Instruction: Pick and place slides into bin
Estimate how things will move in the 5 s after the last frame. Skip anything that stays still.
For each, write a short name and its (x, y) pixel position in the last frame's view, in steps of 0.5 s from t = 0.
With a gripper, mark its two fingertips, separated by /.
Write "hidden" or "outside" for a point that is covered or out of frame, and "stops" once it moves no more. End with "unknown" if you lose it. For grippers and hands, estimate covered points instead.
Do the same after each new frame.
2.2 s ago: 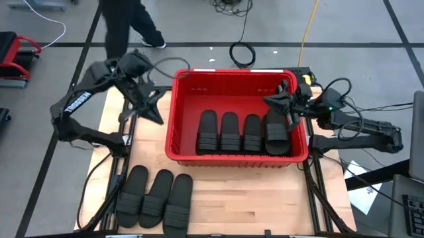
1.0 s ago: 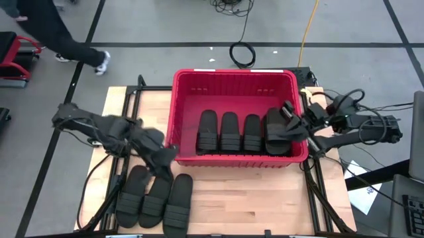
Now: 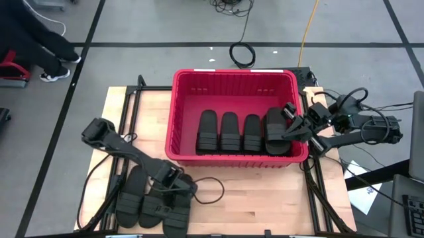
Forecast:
black slide sandal: (178, 206) (178, 207) (179, 209) (177, 215) (186, 166) (209, 112) (225, 93) (232, 70) (240, 68) (246, 67) (247, 67)
robot's left gripper: (176, 203)/(171, 213) (178, 209)/(172, 220) (175, 214)/(172, 221) (166, 233)/(166, 233) (180, 179)/(179, 179) (207, 125)/(207, 125) (223, 114)/(223, 114) (239, 83)/(239, 83) (246, 72)/(246, 73) (250, 82)/(250, 82) (251, 87)/(251, 87)
robot's right gripper: (285, 136)/(285, 136) (283, 136)/(283, 136) (283, 136)/(283, 136) (283, 136)/(283, 136) (283, 137)/(283, 137) (278, 137)/(278, 137) (260, 108)/(260, 108) (264, 93)/(264, 93) (260, 90)/(263, 85) (261, 81)/(265, 77) (267, 76)/(271, 72)

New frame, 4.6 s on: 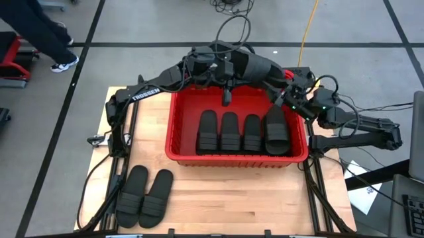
black slide sandal: (246, 67) (247, 67) (242, 65) (238, 68) (237, 68) (235, 68) (231, 70) (228, 71) (232, 70) (244, 68) (249, 69)
robot's left gripper: (250, 81)/(250, 81) (251, 88)/(251, 88) (250, 89)/(250, 89) (247, 90)/(247, 90) (246, 88)/(246, 88) (242, 87)/(242, 87) (244, 92)/(244, 92) (240, 94)/(240, 94) (239, 91)/(239, 93) (237, 78)/(238, 84) (245, 69)/(247, 74)
robot's right gripper: (263, 79)/(267, 75) (265, 77)/(268, 73) (260, 73)/(262, 69) (251, 82)/(253, 79) (254, 81)/(255, 77) (261, 78)/(263, 74) (252, 79)/(254, 75) (244, 79)/(244, 76) (252, 77)/(253, 77) (267, 72)/(267, 72) (269, 71)/(269, 71)

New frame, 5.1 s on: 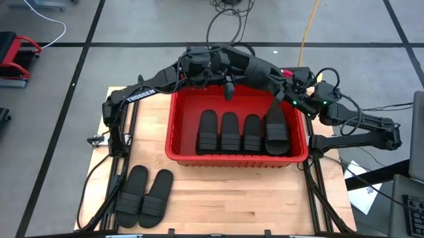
black slide sandal: (250, 69) (246, 79) (241, 89) (240, 101) (250, 122) (251, 120) (251, 118) (249, 114) (247, 111) stops
robot's left gripper: (246, 70)/(248, 76) (250, 76)/(250, 77) (243, 87)/(243, 87) (228, 101)/(228, 101) (243, 118)/(243, 118) (247, 115)/(247, 115) (248, 109)/(248, 109) (246, 102)/(246, 102) (247, 104)/(247, 104) (247, 107)/(247, 107) (246, 100)/(245, 101)
robot's right gripper: (266, 73)/(266, 73) (263, 75)/(263, 75) (260, 79)/(261, 78) (278, 77)/(282, 71) (287, 76)/(292, 71) (276, 96)/(280, 89) (273, 99)/(276, 90) (268, 111)/(268, 103) (260, 107)/(260, 99) (254, 107)/(254, 102) (264, 104)/(264, 104)

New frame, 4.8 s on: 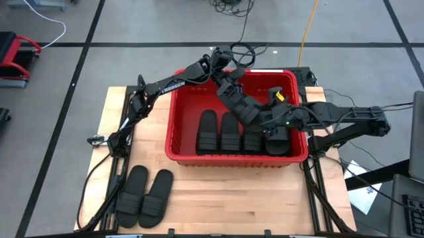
black slide sandal: (243, 108) (245, 113) (246, 118) (246, 125) (250, 127) stops
robot's left gripper: (247, 107)/(246, 107) (243, 83)/(240, 84) (218, 48)/(214, 52) (194, 36)/(191, 41) (191, 35)/(189, 39) (191, 34)/(189, 39) (191, 34)/(189, 38) (191, 36)/(188, 40) (190, 38)/(187, 43) (150, 82)/(150, 82) (154, 91)/(154, 91)
robot's right gripper: (256, 104)/(256, 104) (275, 106)/(275, 106) (267, 114)/(267, 114) (255, 122)/(255, 122) (261, 118)/(261, 118) (260, 129)/(260, 129) (258, 136)/(261, 131) (261, 132)/(264, 127) (247, 120)/(247, 120) (263, 106)/(263, 106) (272, 121)/(272, 121)

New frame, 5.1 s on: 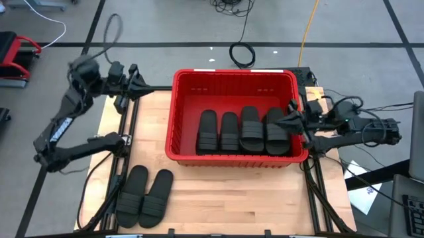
robot's left gripper: (154, 89)/(154, 89) (145, 99)/(145, 99) (140, 110)/(139, 110) (128, 137)/(128, 137) (139, 139)/(139, 139) (136, 158)/(136, 158) (147, 177)/(147, 177) (145, 198)/(145, 198) (153, 202)/(149, 206) (154, 198)/(147, 210) (156, 207)/(149, 215)
robot's right gripper: (276, 122)/(276, 122) (267, 139)/(267, 139) (249, 161)/(249, 161) (255, 178)/(255, 178) (259, 162)/(259, 162) stops

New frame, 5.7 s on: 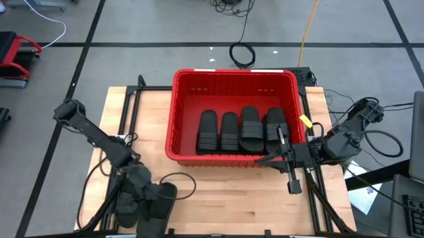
black slide sandal: (157, 214) (183, 169) (205, 132) (214, 128) (222, 123) (228, 128) stops
robot's left gripper: (148, 222)/(148, 222) (161, 178)/(161, 178) (199, 135)/(199, 135) (222, 113)/(222, 113) (220, 122)/(219, 122) (227, 135)/(227, 135) (228, 137)/(228, 137) (226, 135)/(226, 135) (225, 131)/(225, 132) (230, 132)/(230, 132) (230, 135)/(230, 136)
robot's right gripper: (258, 161)/(258, 161) (263, 156)/(263, 156) (263, 153)/(263, 153) (262, 136)/(262, 136) (258, 121)/(258, 121) (261, 122)/(261, 122) stops

